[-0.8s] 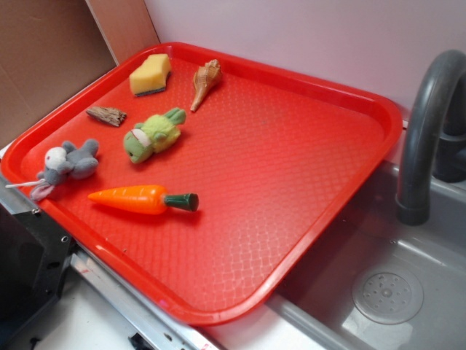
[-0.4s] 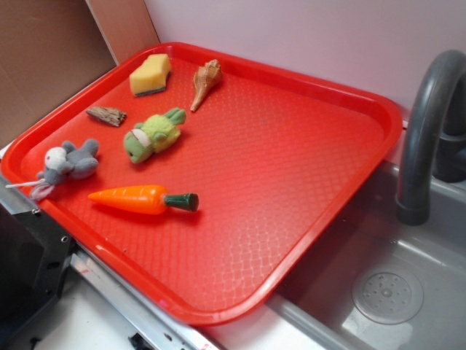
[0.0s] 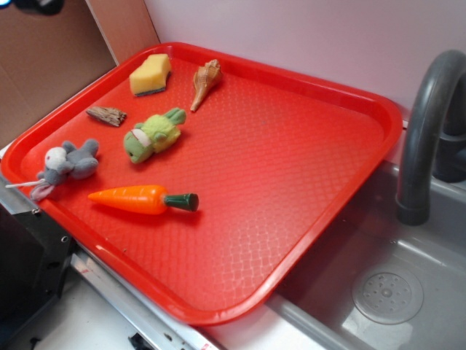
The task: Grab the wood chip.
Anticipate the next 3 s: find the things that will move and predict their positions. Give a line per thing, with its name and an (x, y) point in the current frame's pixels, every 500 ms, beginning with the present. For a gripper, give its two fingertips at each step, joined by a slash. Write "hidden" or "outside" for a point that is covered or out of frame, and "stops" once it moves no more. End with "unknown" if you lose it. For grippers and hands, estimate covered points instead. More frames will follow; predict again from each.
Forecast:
robot's right gripper: (11, 0)/(54, 3) (28, 14)/(83, 1) (49, 39)/(101, 20) (80, 69)/(129, 52) (75, 91)/(122, 73) (98, 111)/(142, 94) (89, 118)/(129, 104)

